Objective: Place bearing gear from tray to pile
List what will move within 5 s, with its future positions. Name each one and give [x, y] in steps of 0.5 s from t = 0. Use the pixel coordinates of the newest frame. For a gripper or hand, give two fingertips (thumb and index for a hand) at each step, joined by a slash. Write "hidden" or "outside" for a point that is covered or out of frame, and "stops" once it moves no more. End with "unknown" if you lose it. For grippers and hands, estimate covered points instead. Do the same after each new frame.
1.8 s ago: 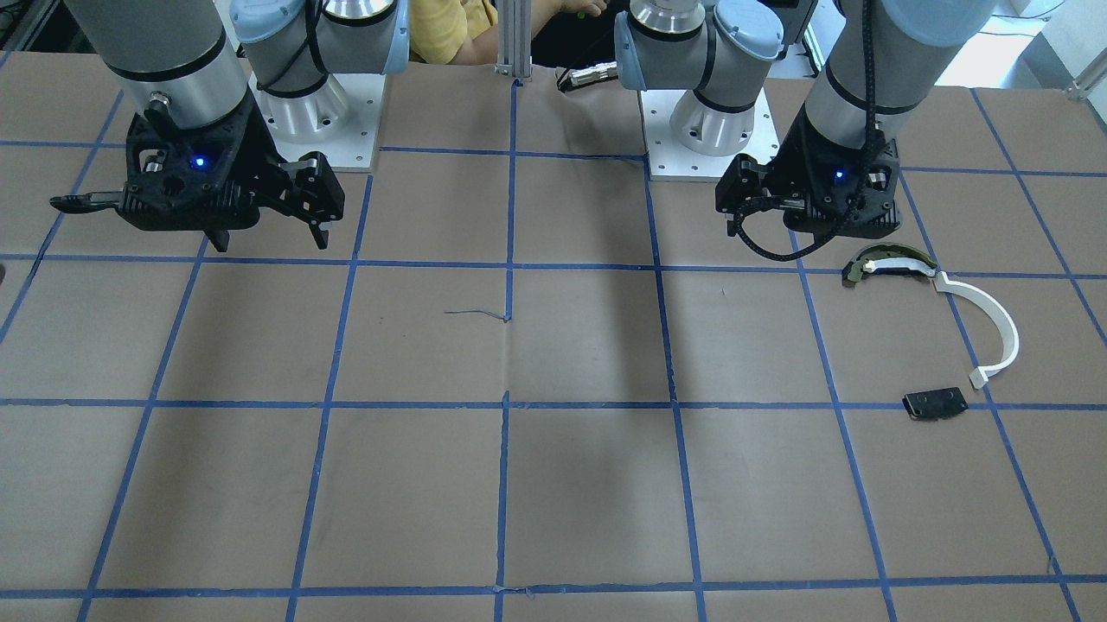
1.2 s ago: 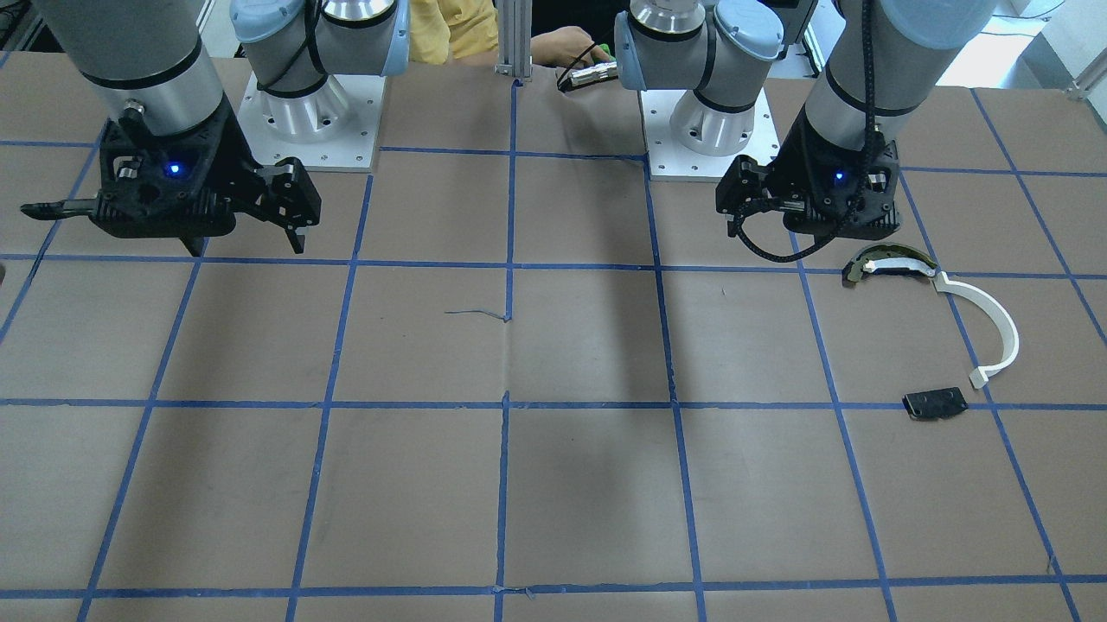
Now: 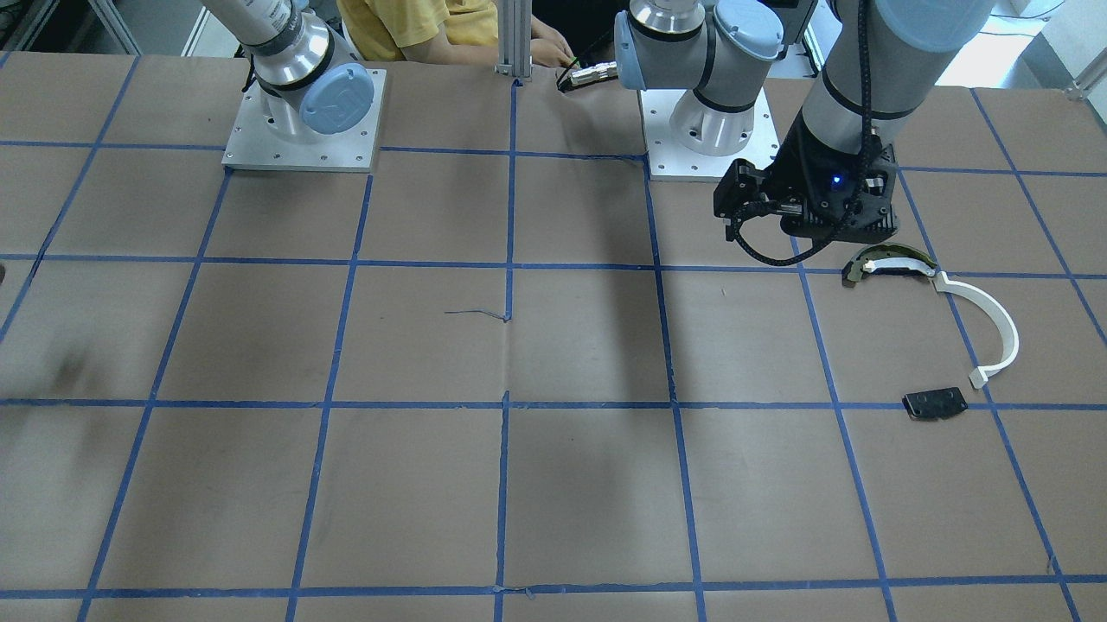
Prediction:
person's hand: [557, 50]/[573, 60] [563, 37]/[574, 51] [565, 25]/[572, 41] [559, 15]/[566, 28] [553, 6]/[560, 16] [548, 5]/[554, 13] [543, 4]/[549, 12] [539, 4]/[544, 11] [542, 7]/[547, 15] [546, 11]/[552, 21] [550, 16]/[557, 26]
robot's left gripper: [809, 244]/[731, 236] [813, 246]/[734, 239] [814, 245]/[735, 239] [811, 246]/[732, 239] [812, 246]/[732, 239] [812, 246]/[732, 239] [811, 248]/[732, 241] [813, 251]/[733, 244] [813, 252]/[733, 245] [813, 255]/[733, 247] [817, 268]/[738, 261]
robot's right gripper: outside outside outside outside outside outside outside [114, 392]/[94, 400] [416, 386]/[399, 390] [556, 352]/[540, 354] [539, 360]/[484, 363]

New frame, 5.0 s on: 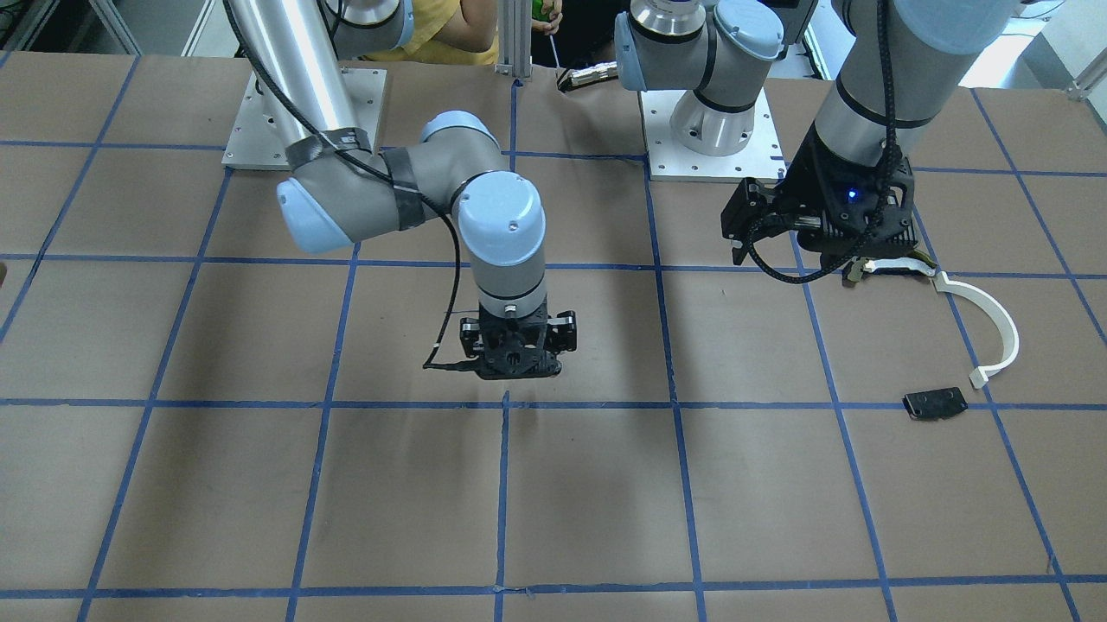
person's hand: [550, 16]/[557, 26] [555, 16]/[562, 27] [560, 17]/[567, 29] [564, 15]/[572, 27] [568, 10]/[577, 21] stops
robot's left gripper: [817, 267]/[737, 260] [787, 296]/[711, 291] [665, 362]/[596, 352] [612, 383]/[550, 369] [593, 377]/[535, 362] [589, 372]/[536, 359] [579, 370]/[546, 362] [571, 374]/[552, 369] [619, 392]/[599, 388] [783, 398]/[760, 396] [919, 378]/[898, 376]
robot's right gripper: [545, 359]/[494, 362] [313, 365]/[237, 374] [17, 340]/outside outside outside outside outside outside outside outside outside

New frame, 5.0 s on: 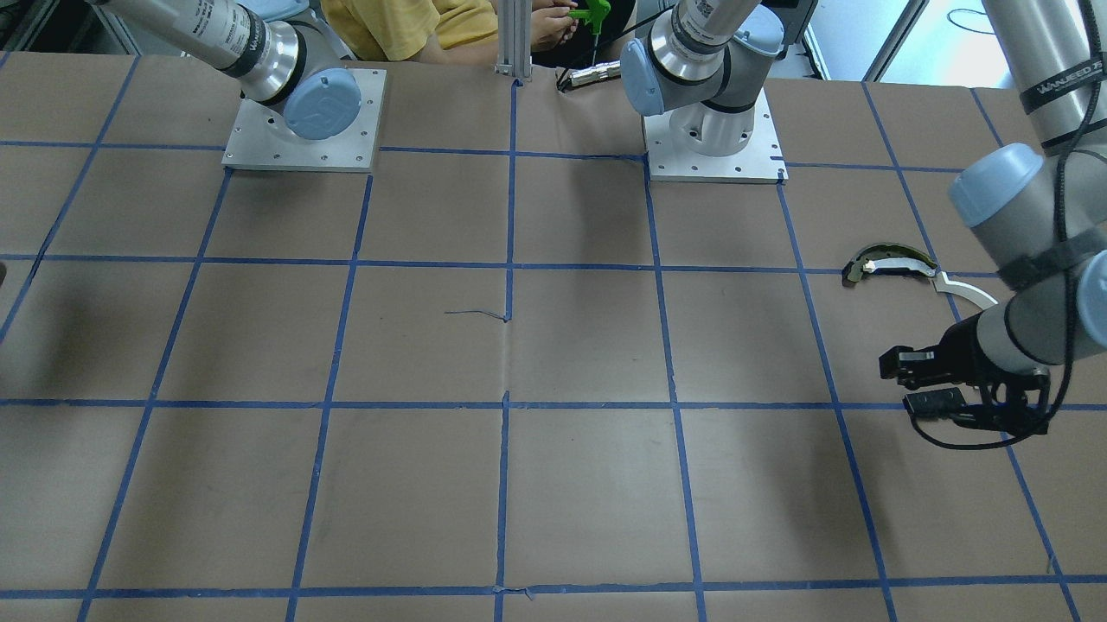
person's hand: [567, 10]/[578, 19] [584, 8]/[596, 15] [600, 5]/[612, 13] [601, 9]/[611, 23] [600, 11]/[608, 27] [597, 12]/[605, 28] [596, 16]/[605, 31] [595, 17]/[603, 32] [590, 27]/[598, 42] [585, 37]/[594, 52] [580, 24]/[589, 37]
robot's left gripper: [913, 380]/[892, 378] [968, 351]/[950, 350] [941, 342]/[924, 342] [937, 342]/[921, 342] [948, 340]/[914, 340] [972, 357]/[918, 354] [946, 377]/[882, 371] [855, 385]/[785, 379] [723, 392]/[654, 383] [630, 394]/[567, 380] [618, 391]/[560, 378]
robot's right gripper: outside outside [51, 394]/[29, 395] [366, 397]/[347, 395] [550, 361]/[533, 359] [570, 372]/[528, 370] [423, 362]/[344, 365] [288, 259]/[196, 261] [309, 209]/[211, 215] [312, 217]/[218, 226] [285, 221]/[189, 227]

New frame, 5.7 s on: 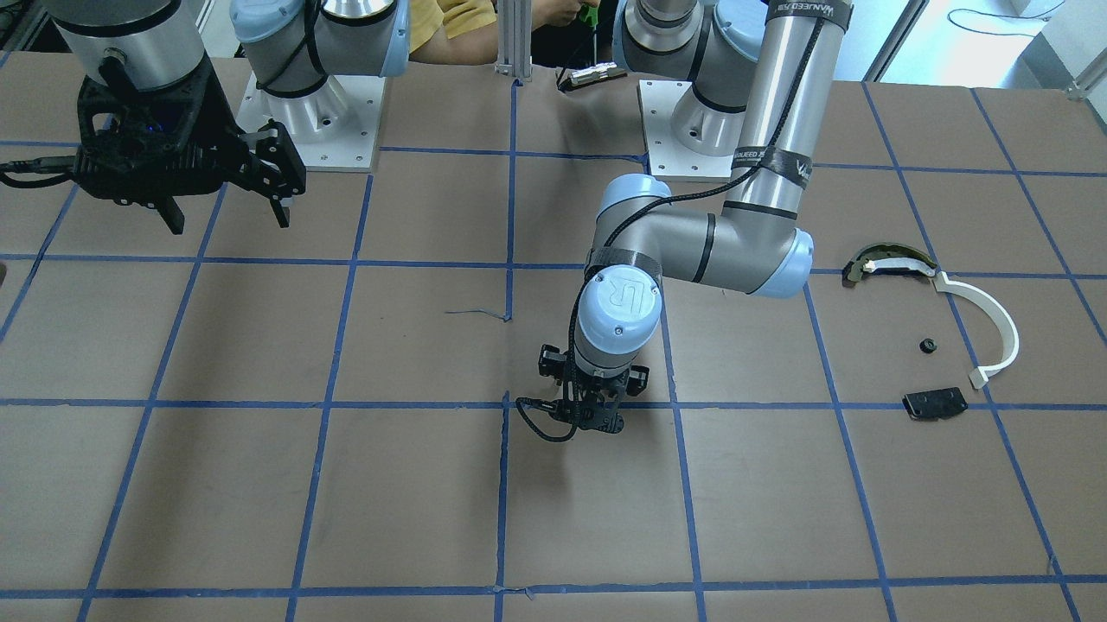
robot's left gripper: [610, 390]/[560, 378] [606, 387]/[564, 379] [593, 386]/[576, 382] [619, 394]/[604, 391] [791, 411]/[773, 409] [938, 374]/[922, 372] [938, 345]/[924, 344] [930, 345]/[917, 344] [927, 345]/[914, 344] [939, 345]/[907, 343] [961, 345]/[908, 344]

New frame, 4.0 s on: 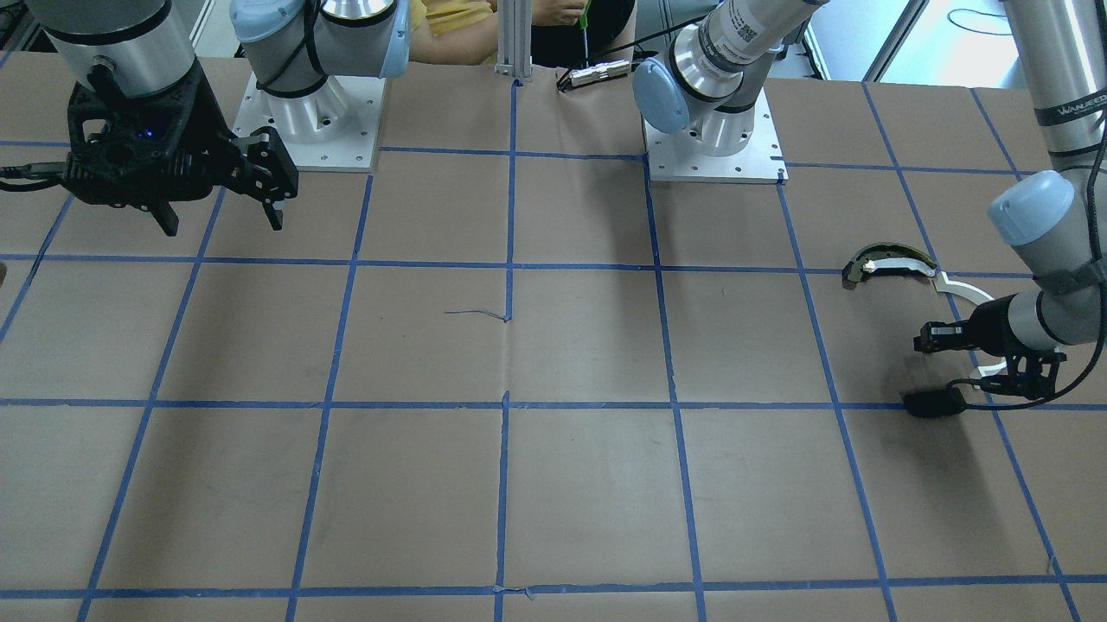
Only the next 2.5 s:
robot's left gripper: [927, 345]/[914, 344] [939, 345]/[907, 343] [961, 345]/[908, 344] [956, 350]/[888, 354] [856, 288]/[777, 289] [805, 250]/[726, 251]

